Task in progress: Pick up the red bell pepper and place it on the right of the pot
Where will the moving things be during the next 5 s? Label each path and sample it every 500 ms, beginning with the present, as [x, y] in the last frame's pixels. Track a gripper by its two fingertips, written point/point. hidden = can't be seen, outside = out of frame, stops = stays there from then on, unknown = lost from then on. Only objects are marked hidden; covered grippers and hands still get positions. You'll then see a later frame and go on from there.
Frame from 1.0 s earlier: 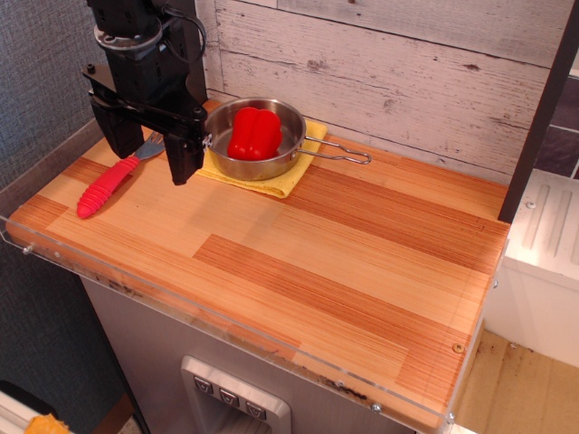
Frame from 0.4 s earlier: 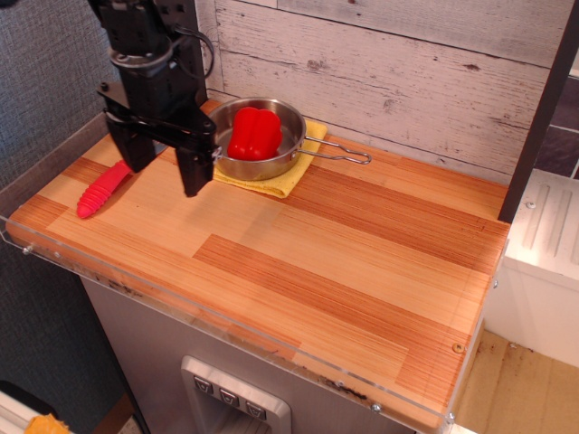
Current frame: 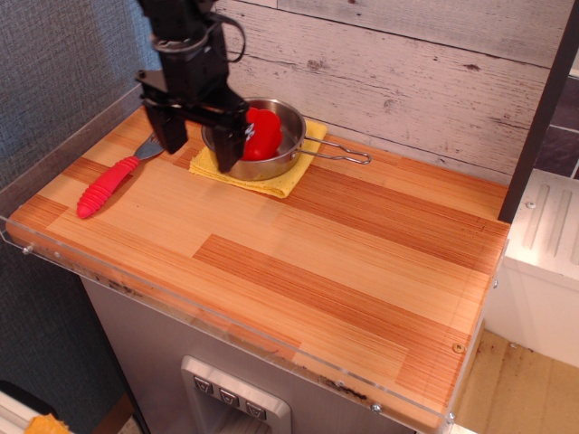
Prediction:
red bell pepper: [255, 135] [253, 135] [240, 139] [249, 143] [313, 151] [376, 159] [412, 184] [406, 196] [407, 204] stops
black robot gripper: [175, 150]/[226, 169] [201, 137]/[253, 151] [213, 146]/[262, 158] [222, 151]/[271, 163] [284, 157]/[335, 174] [346, 164]/[400, 184] [380, 191]/[438, 208] [371, 190]/[431, 209] [360, 187]/[422, 209] [288, 119]/[351, 143] [245, 114]/[305, 139]

